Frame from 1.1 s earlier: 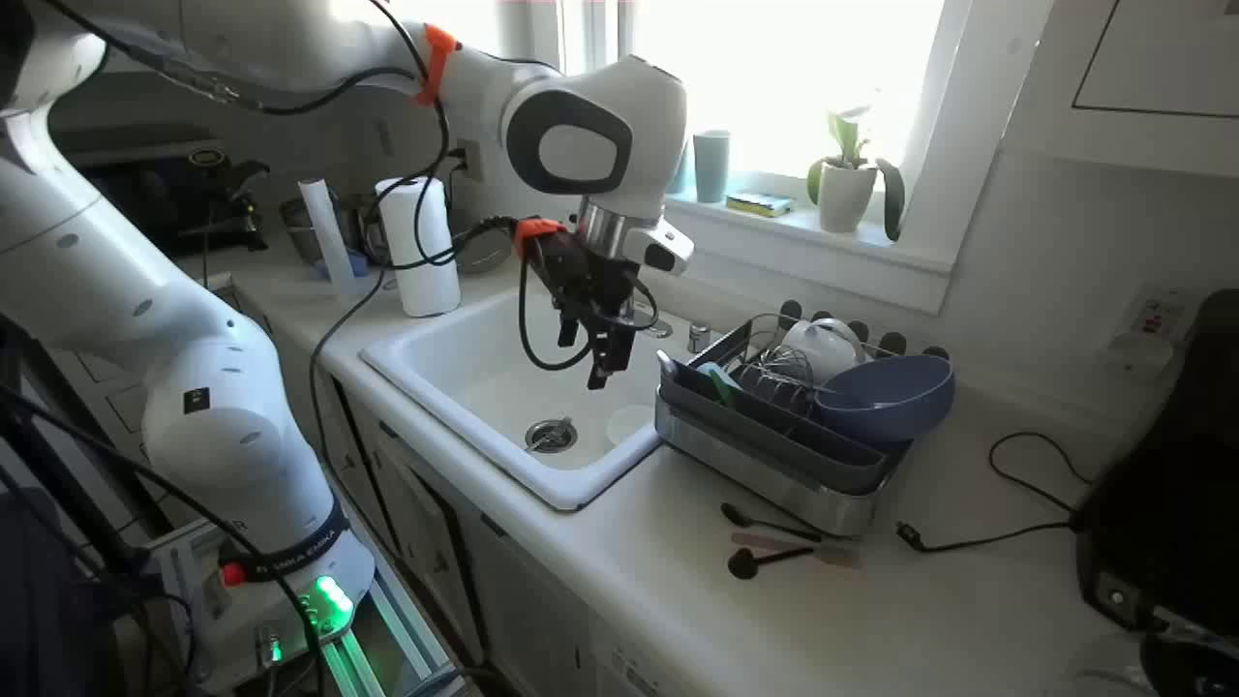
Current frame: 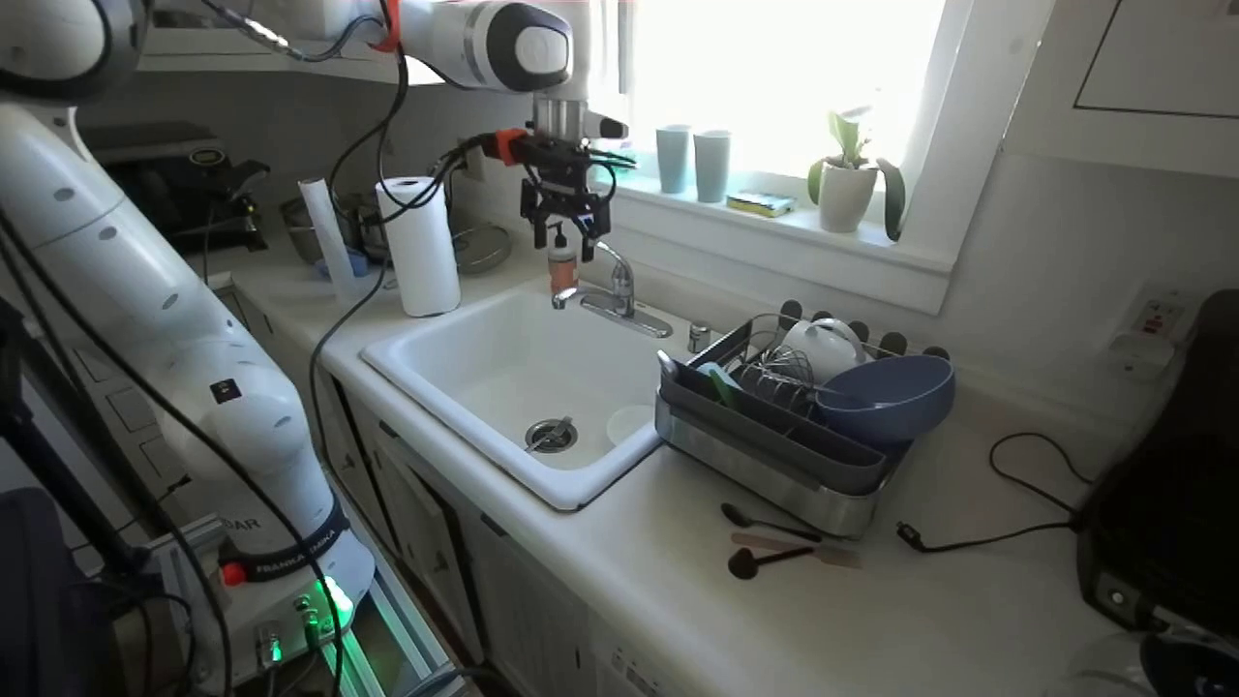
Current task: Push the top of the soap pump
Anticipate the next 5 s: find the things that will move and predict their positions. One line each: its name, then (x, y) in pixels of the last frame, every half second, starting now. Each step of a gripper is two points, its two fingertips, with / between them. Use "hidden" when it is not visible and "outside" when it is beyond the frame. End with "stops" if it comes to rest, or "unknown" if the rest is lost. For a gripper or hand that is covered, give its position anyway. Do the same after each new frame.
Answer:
gripper: (588, 263)/(545, 251) (573, 206)/(528, 205) (567, 200)/(524, 204) (570, 198)/(529, 203) (568, 201)/(532, 208) (564, 210)/(550, 215) (554, 216)/(554, 216) (559, 221)/(558, 221) stops

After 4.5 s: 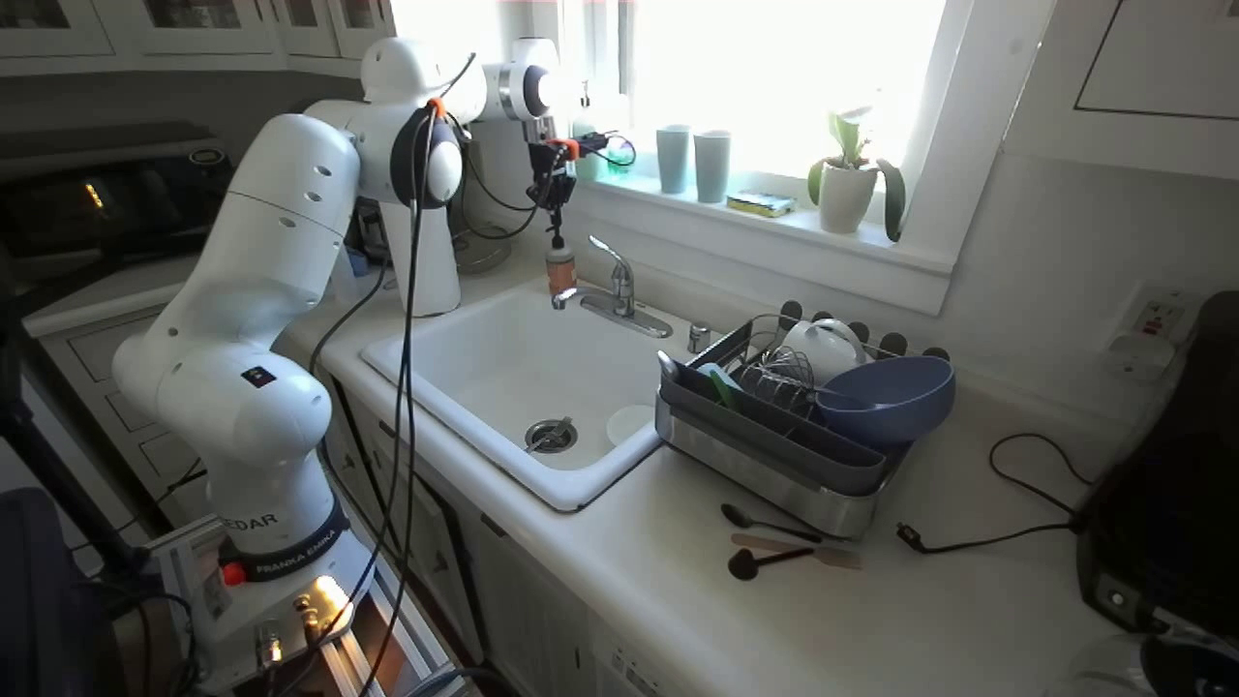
gripper: (558, 225)/(557, 225) (558, 227)/(557, 227) (559, 228)/(558, 228) (558, 228)/(558, 228) (558, 226)/(558, 227) (557, 225)/(557, 225) (558, 221)/(552, 223) (559, 203)/(536, 211) (564, 162)/(526, 172) (551, 123)/(509, 129) (543, 120)/(504, 122)

